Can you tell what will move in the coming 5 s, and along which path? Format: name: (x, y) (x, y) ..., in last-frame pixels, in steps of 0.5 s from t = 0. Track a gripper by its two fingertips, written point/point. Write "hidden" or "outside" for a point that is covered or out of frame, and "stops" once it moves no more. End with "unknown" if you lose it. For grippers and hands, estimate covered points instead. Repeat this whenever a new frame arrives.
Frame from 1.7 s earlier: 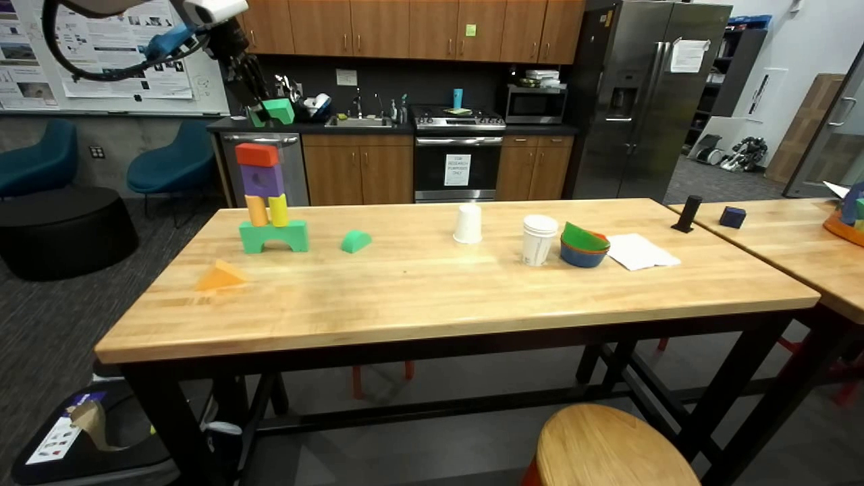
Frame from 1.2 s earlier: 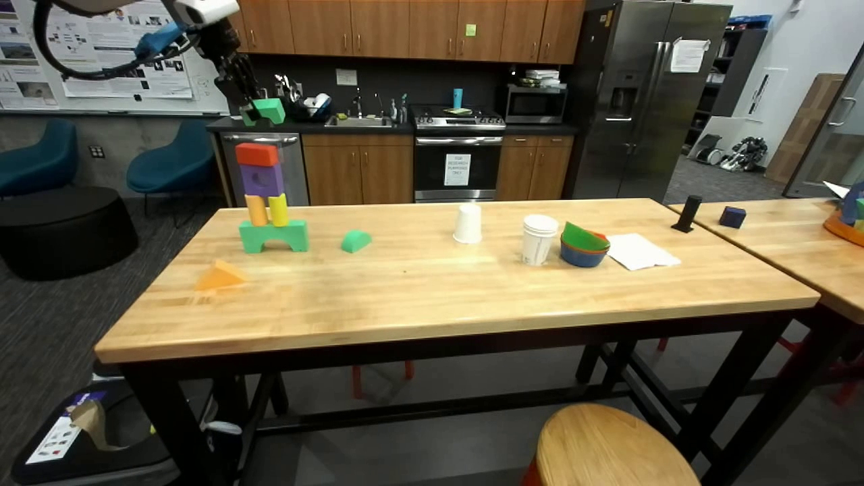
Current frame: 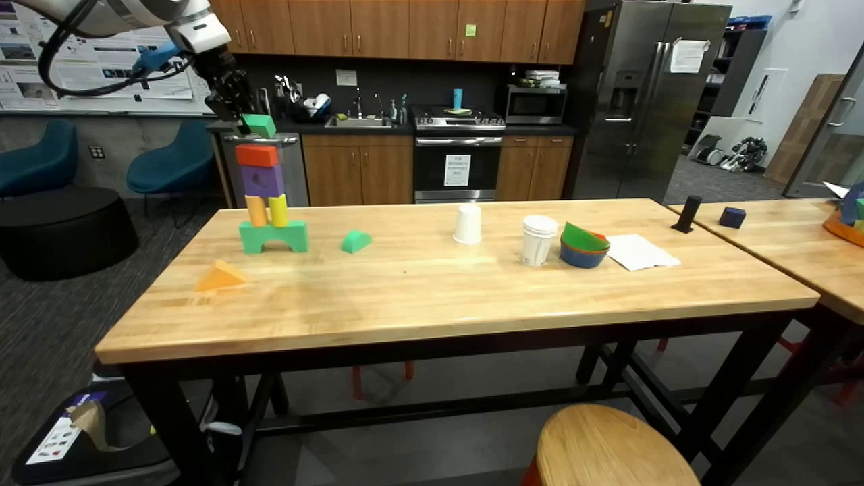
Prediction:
green arch block: (255, 126) (247, 103) (239, 99) (239, 102) (242, 103) (243, 104) (242, 104) (242, 105) (243, 111) (246, 120) (248, 127)
gripper: (249, 135)/(255, 127) (247, 112)/(254, 104) (229, 106)/(235, 100) (231, 109)/(237, 104) (236, 113)/(243, 108) (237, 111)/(243, 107) (236, 111)/(241, 107) (235, 111)/(241, 107) (237, 117)/(243, 113) (240, 125)/(246, 122) (244, 134)/(249, 131)

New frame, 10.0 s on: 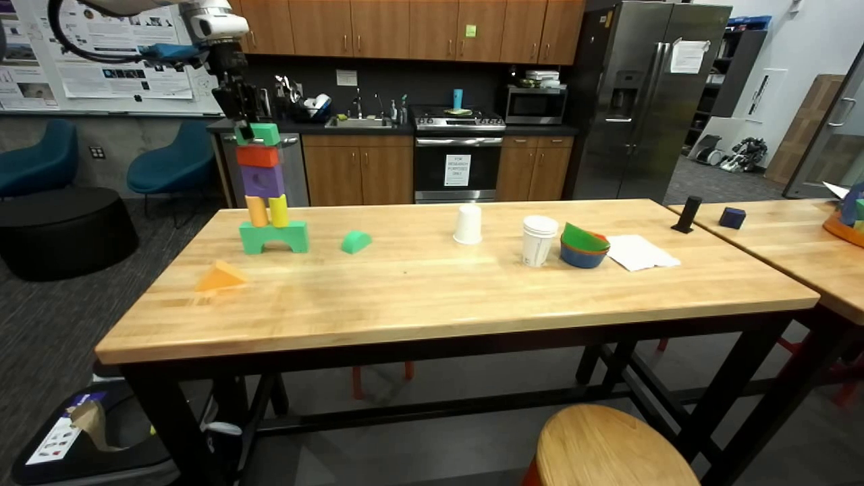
gripper: (250, 140)/(258, 137) (247, 137)/(255, 135) (247, 138)/(255, 136) (248, 140)/(255, 138) (249, 142)/(256, 139) (249, 141)/(256, 139) (249, 142)/(256, 140) (248, 141)/(257, 138) (246, 138)/(258, 135) (246, 138)/(258, 135) (238, 127)/(254, 122)

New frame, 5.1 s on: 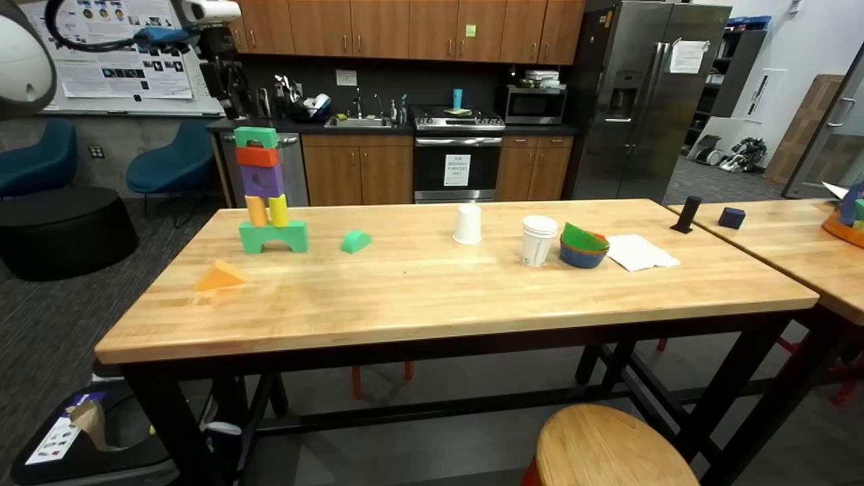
gripper: (236, 121)/(250, 116) (226, 88)/(232, 83) (219, 72)/(209, 70) (225, 87)/(198, 87) (224, 89)/(196, 89) (224, 101)/(195, 103) (228, 91)/(188, 94) (235, 88)/(195, 92) (229, 100)/(192, 103) (201, 116)/(167, 116) (197, 118)/(163, 119)

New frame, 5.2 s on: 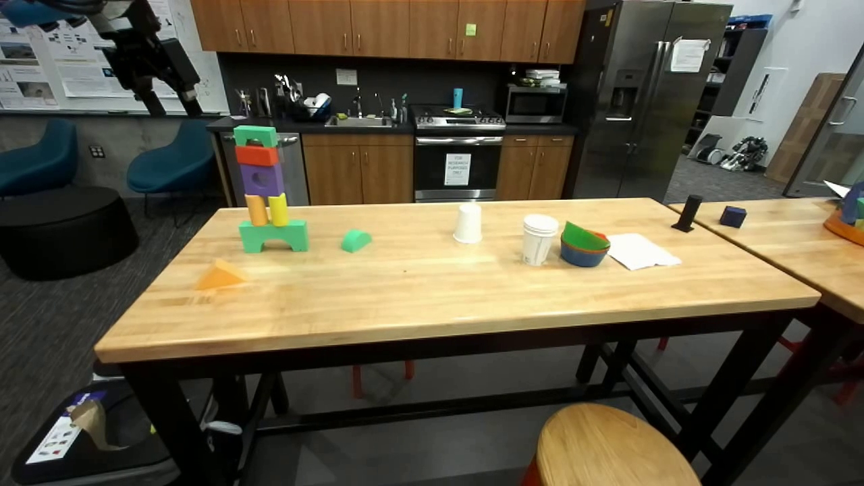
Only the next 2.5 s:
gripper: (197, 119)/(164, 120) (186, 116)/(151, 118) (154, 99)/(114, 107) (159, 138)/(115, 143) (168, 198)/(125, 198) (194, 228)/(139, 230)

